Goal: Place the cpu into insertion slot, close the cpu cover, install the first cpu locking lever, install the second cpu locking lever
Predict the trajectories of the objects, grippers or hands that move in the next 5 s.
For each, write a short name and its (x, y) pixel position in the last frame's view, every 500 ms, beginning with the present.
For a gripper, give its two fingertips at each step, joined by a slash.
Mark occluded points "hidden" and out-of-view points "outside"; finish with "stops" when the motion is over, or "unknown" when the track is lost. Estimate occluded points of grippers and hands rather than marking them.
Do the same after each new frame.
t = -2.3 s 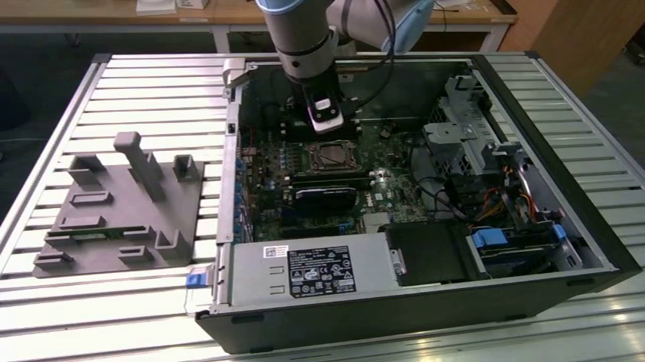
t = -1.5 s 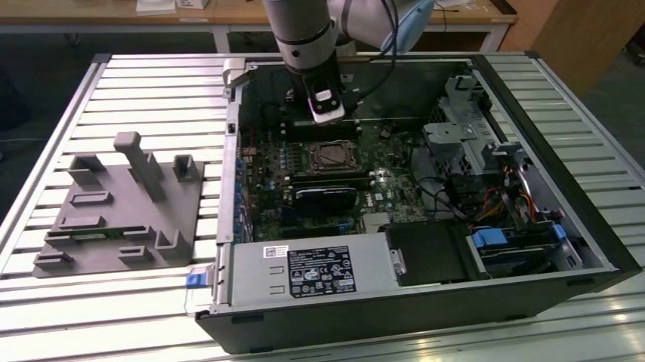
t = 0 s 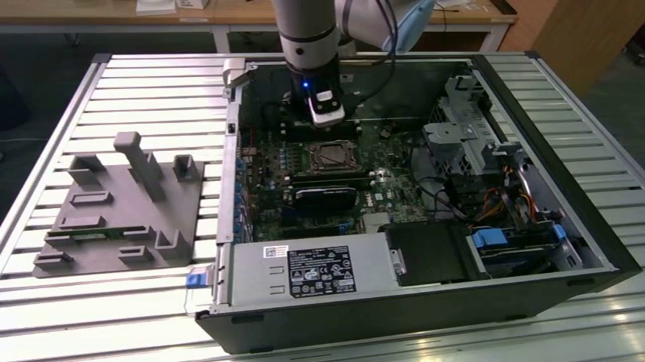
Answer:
gripper: (323, 140)/(323, 140) (323, 144)/(323, 144) (323, 150)/(323, 150) (323, 152)/(323, 152) (323, 153)/(323, 153) (324, 154)/(324, 154) (328, 155)/(327, 155) stops

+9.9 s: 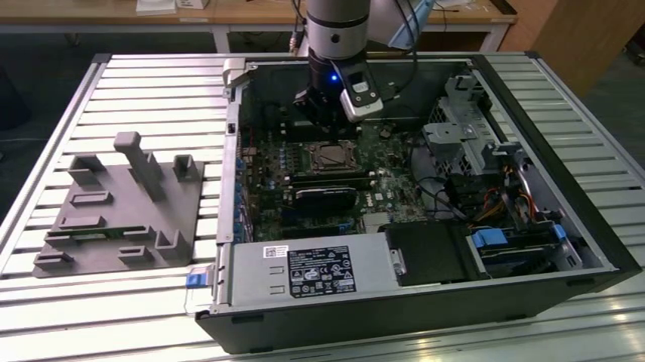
gripper: (334, 145)/(333, 145) (334, 146)/(334, 146) (334, 147)/(334, 147) (334, 148)/(334, 148) (335, 150)/(334, 150) (335, 152)/(335, 152) (335, 156)/(334, 156) (334, 160)/(333, 160) (332, 164)/(332, 164) (331, 168)/(331, 168) (330, 170)/(330, 170)

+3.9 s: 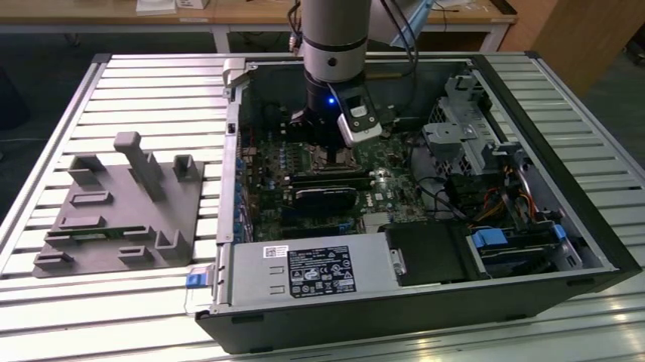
gripper: (332, 163)/(332, 163) (331, 167)/(331, 167) (330, 170)/(330, 170) (330, 170)/(330, 170) (329, 169)/(329, 169) (325, 168)/(325, 168) (322, 169)/(322, 168) (321, 171)/(321, 171) stops

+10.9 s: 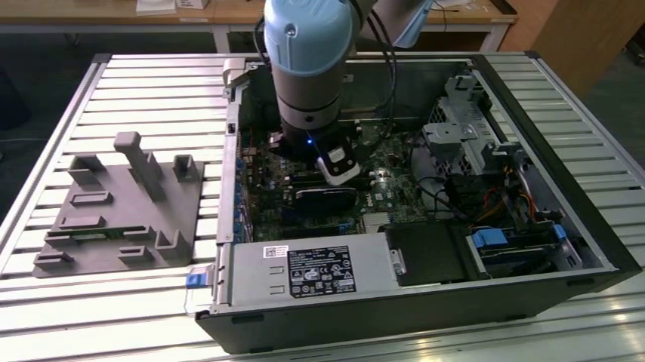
metal cpu socket cover: (305, 157) (306, 157) (307, 157) (309, 157) (319, 157) (326, 157) stops
gripper: (312, 169)/(311, 169) (312, 164)/(312, 164) (312, 165)/(312, 165) (314, 168)/(314, 168) (323, 168)/(323, 168) (331, 168)/(331, 168) (337, 168)/(337, 168) (339, 167)/(339, 167) (338, 164)/(338, 164) (337, 159)/(337, 159) (336, 154)/(336, 154)

